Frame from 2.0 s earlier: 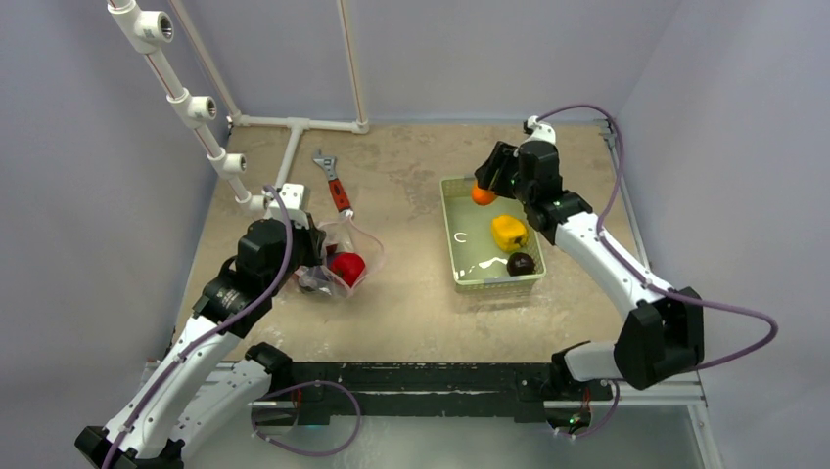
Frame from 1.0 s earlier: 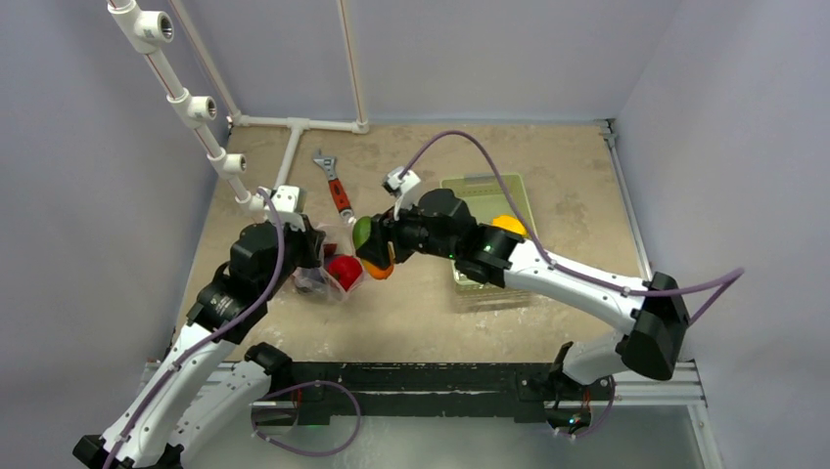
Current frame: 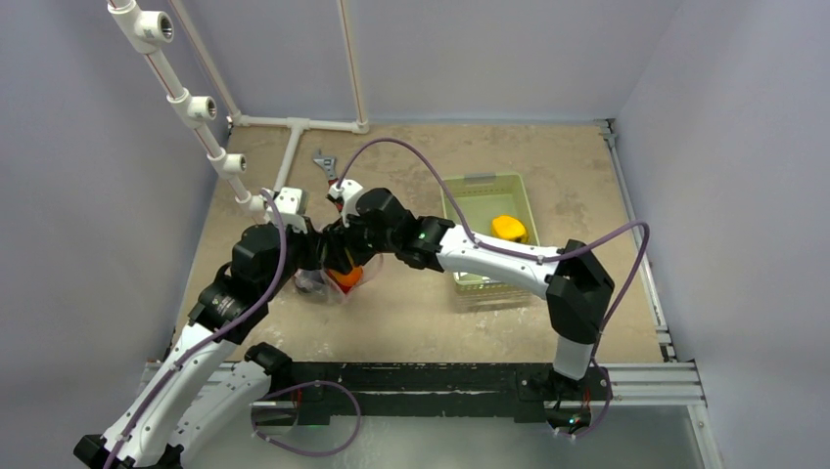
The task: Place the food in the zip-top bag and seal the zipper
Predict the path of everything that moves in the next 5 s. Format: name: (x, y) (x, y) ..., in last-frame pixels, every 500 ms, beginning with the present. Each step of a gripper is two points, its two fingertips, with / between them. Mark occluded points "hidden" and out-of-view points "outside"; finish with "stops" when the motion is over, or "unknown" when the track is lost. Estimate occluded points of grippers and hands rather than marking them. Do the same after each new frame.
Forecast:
green and orange mango: (341, 263) (338, 266) (338, 266) (337, 267) (337, 267) (335, 268) (330, 265) (332, 262) (347, 262) (313, 252) (288, 267)
clear zip-top bag: (335, 263) (332, 259) (331, 260) (331, 260) (331, 260) (330, 260) (328, 260) (335, 260) (353, 265) (328, 259) (308, 264)
bright red round fruit: (344, 273) (345, 270) (344, 270) (344, 271) (344, 271) (342, 271) (341, 267) (349, 267) (364, 278) (327, 274) (313, 278)
robot's left gripper: (325, 233)/(325, 233) (322, 232)/(322, 232) (323, 232)/(323, 232) (324, 233)/(324, 233) (324, 233)/(324, 233) (324, 233)/(324, 233) (315, 228)/(315, 228) (298, 225)/(298, 225) (301, 235)/(301, 235) (290, 215)/(290, 215) (289, 218)/(289, 218)
robot's right gripper: (325, 261)/(342, 247) (318, 258)/(346, 243) (333, 237)/(365, 225) (367, 263)/(396, 261) (365, 267)/(387, 270) (366, 259)/(369, 260) (365, 249)/(365, 249) (373, 240)/(373, 240) (376, 238)/(376, 238) (373, 233)/(373, 233) (359, 243)/(359, 243)

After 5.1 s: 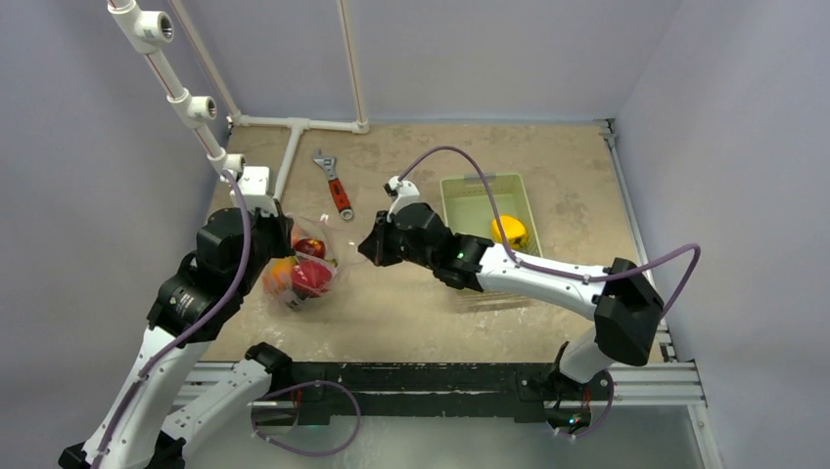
yellow bell pepper: (510, 233) (510, 233) hidden hidden (510, 233) (509, 233) (506, 234) (500, 233) (493, 230) (489, 219) (468, 185)
clear zip-top bag: (305, 264) (313, 269) (317, 270) (319, 271) stops
bright red round fruit: (311, 279) (328, 279) (334, 280) stops
robot's left gripper: (290, 219)/(290, 219) (310, 229)/(310, 229) (315, 232)/(315, 232) (328, 231)/(328, 231) (328, 237)/(328, 237) stops
robot's right gripper: (359, 247)/(359, 247) (368, 254)/(373, 253) (412, 213)/(439, 217) (458, 195)/(494, 206) (481, 198)/(515, 210) (488, 208)/(522, 220) (486, 218)/(520, 230) (481, 218)/(513, 229) (480, 219)/(504, 227) (477, 207)/(501, 215) (463, 174)/(487, 179)

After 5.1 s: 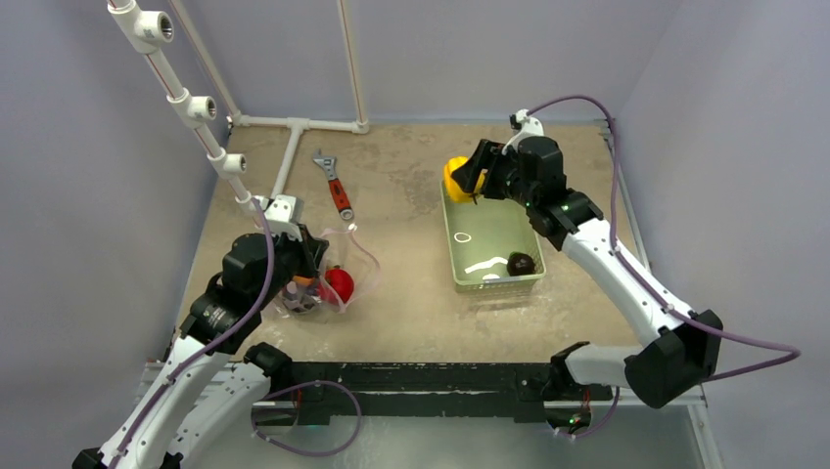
yellow bell pepper: (463, 179) (406, 224) (360, 258) (345, 262) (341, 255) (342, 259) stops
robot's right gripper: (454, 173)/(478, 177) (392, 220)/(413, 211) (349, 266)/(368, 252) (335, 260)/(357, 249) (328, 250)/(352, 244) (323, 240)/(358, 236) (336, 231)/(371, 227) (372, 270)/(393, 269) (378, 267)/(378, 267) (369, 265)/(369, 265) (361, 263)/(361, 263)

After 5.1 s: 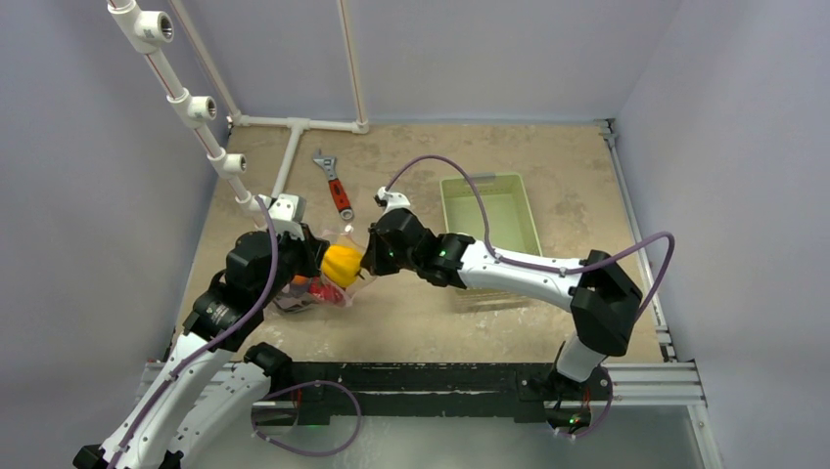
robot's right gripper: (361, 263)/(361, 263) (352, 254)/(352, 254) (367, 272)/(367, 272) (363, 279)/(363, 279) (336, 256)/(336, 256) (335, 255)/(337, 254) (357, 232)/(388, 231) (415, 222)/(453, 233) (451, 230)/(486, 247) (440, 237)/(466, 246) (442, 239)/(447, 241)

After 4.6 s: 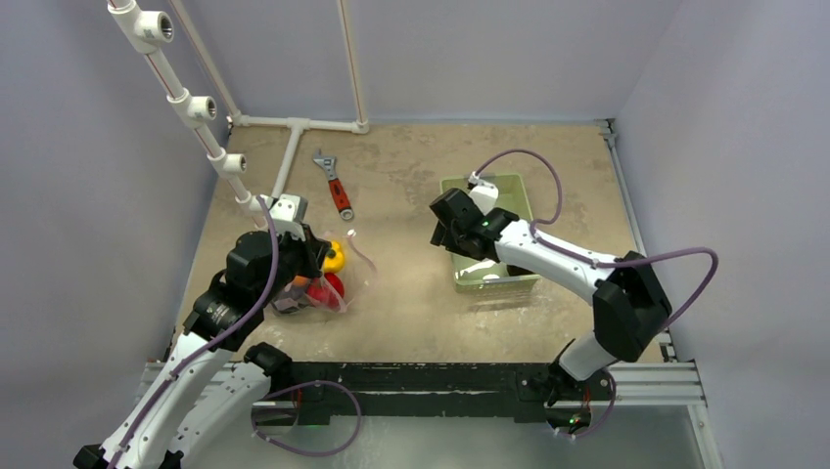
dark purple round fruit: (520, 264) (510, 264) (477, 248) (472, 242) (470, 241) (471, 241) (471, 241) (471, 241) (470, 240) (468, 223) (452, 197)
light green basket: (492, 233) (488, 231) (474, 216) stops
robot's right gripper: (440, 238)/(464, 247) (442, 237)/(445, 238) (432, 215)/(432, 215) (418, 197)/(443, 204) (429, 188)/(462, 199) (454, 220)/(488, 233) (454, 222)/(488, 234) (457, 233)/(486, 242) (465, 237)/(479, 241) (463, 222)/(479, 227) (451, 186)/(469, 190)

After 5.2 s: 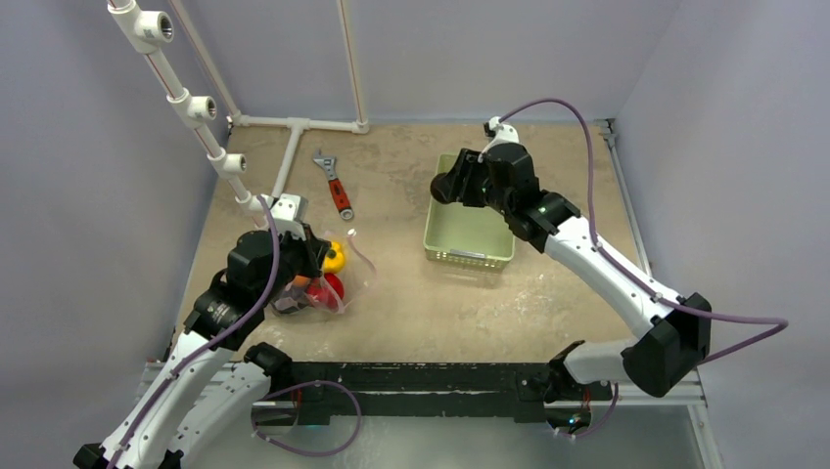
dark purple round fruit: (445, 188) (399, 221) (358, 260) (338, 276) (332, 277) (332, 279) (331, 279) (325, 277) (322, 276) (332, 281) (342, 289)
robot's right gripper: (440, 183)/(457, 185) (381, 225)/(395, 219) (354, 261)/(367, 252) (332, 276)/(345, 267) (323, 278)/(337, 269) (326, 283)/(341, 274) (316, 288)/(331, 280) (304, 283)/(319, 276) (297, 281)/(320, 274) (310, 266)/(338, 259) (331, 259)/(359, 255)

